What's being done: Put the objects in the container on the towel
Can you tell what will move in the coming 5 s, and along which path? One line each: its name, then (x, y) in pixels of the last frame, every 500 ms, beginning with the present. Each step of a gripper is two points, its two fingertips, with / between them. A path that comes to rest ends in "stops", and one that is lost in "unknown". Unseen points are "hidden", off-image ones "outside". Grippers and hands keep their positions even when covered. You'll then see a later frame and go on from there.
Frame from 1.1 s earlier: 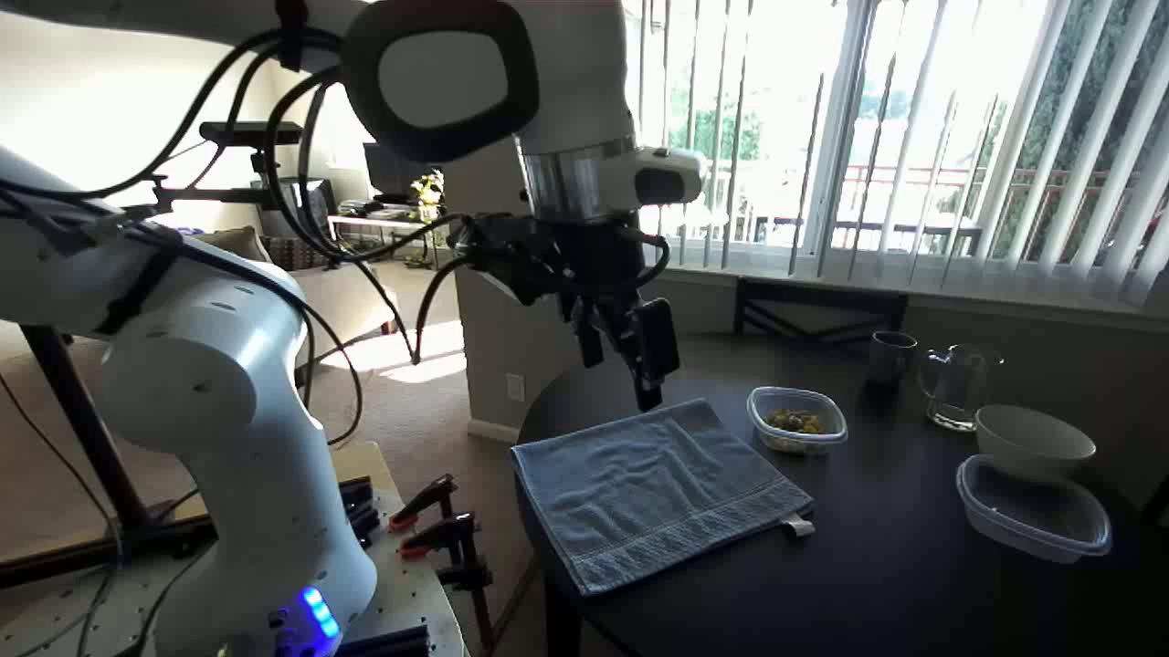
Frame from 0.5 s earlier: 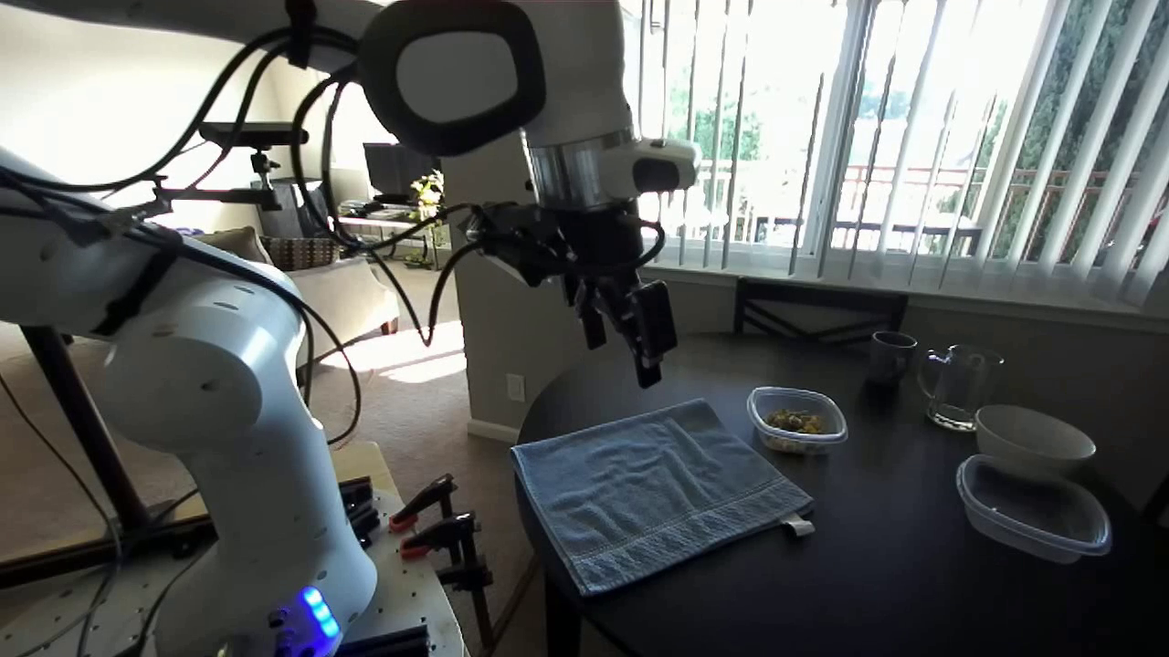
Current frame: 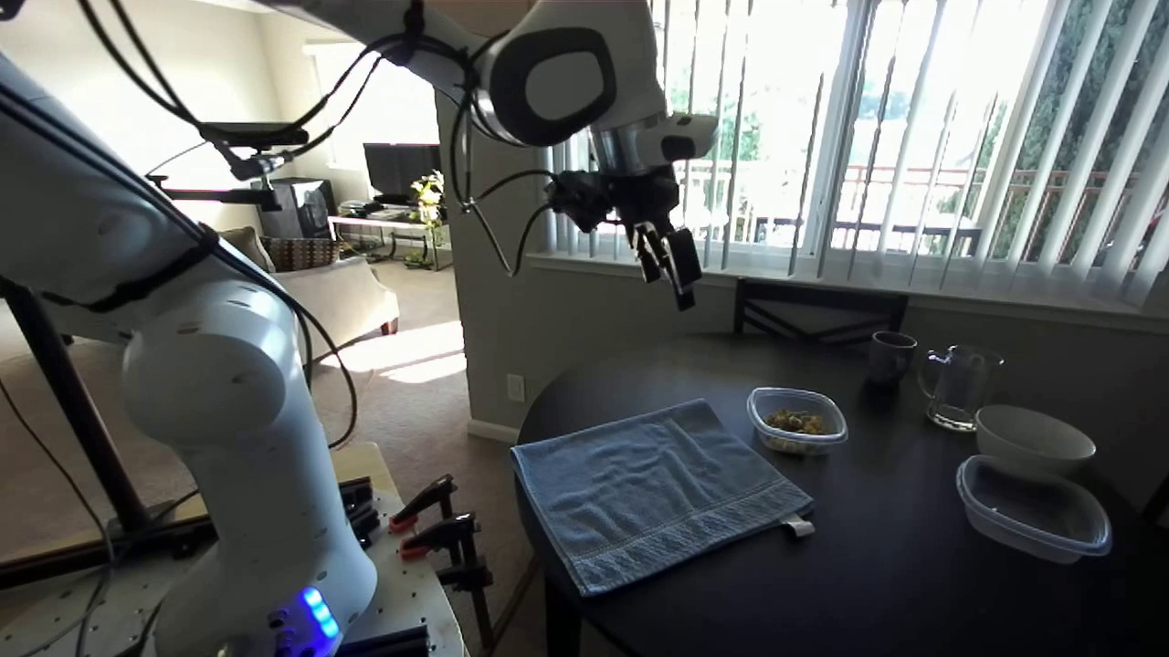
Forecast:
clear square plastic container: (796, 420) (796, 420) (796, 420) (796, 420) (796, 420) (796, 420) (796, 420) (791, 420) (786, 417) (784, 416) (770, 407)
small yellow food pieces: (793, 429) (793, 429) (793, 429) (793, 429) (793, 429) (793, 429) (793, 429) (788, 429) (783, 428) (783, 428) (770, 419)
gripper: (686, 307)/(656, 282) (729, 331)/(718, 308) (729, 377)/(731, 353) (728, 383)/(729, 359) (758, 406)/(759, 381) (771, 441)/(767, 412) (780, 454)/(777, 433) (782, 444)/(781, 438) (779, 439)/(779, 436) (785, 425)/(784, 422) (777, 404)/(775, 403)

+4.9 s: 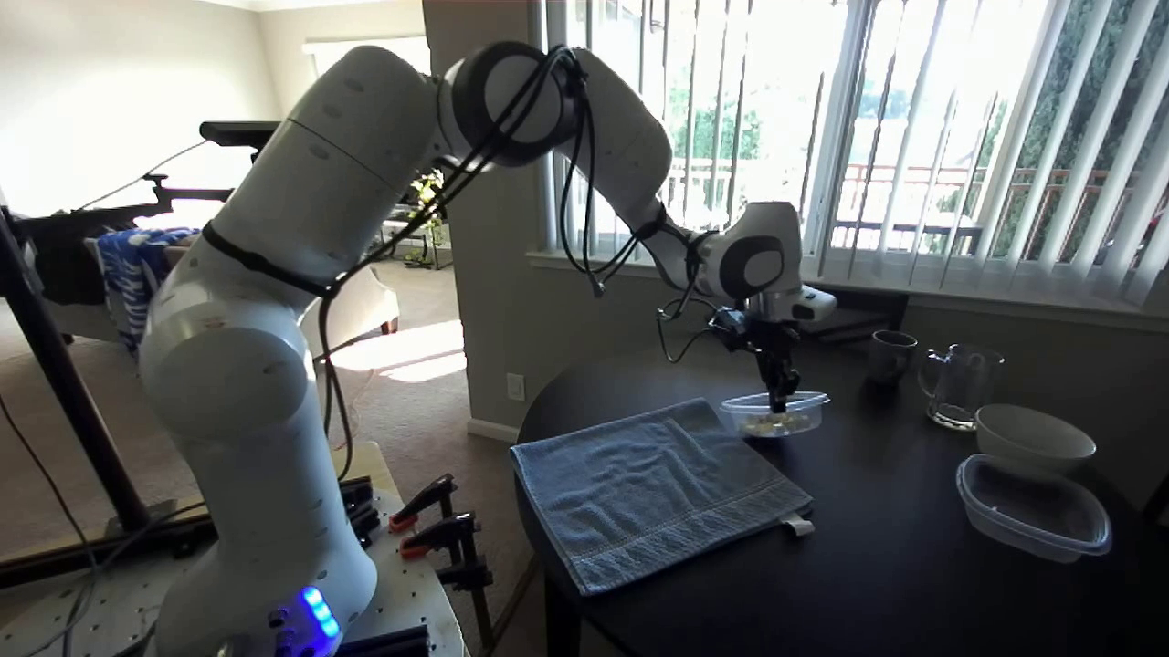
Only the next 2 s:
clear square plastic container: (774, 414) (757, 389) (761, 369) (765, 368) (759, 385)
small yellow food pieces: (774, 425) (759, 401) (764, 395) (727, 433) (709, 461)
gripper: (779, 412)/(777, 411) (756, 378)/(755, 377) (746, 353)/(745, 355) (735, 326)/(735, 329) (729, 344)/(730, 348)

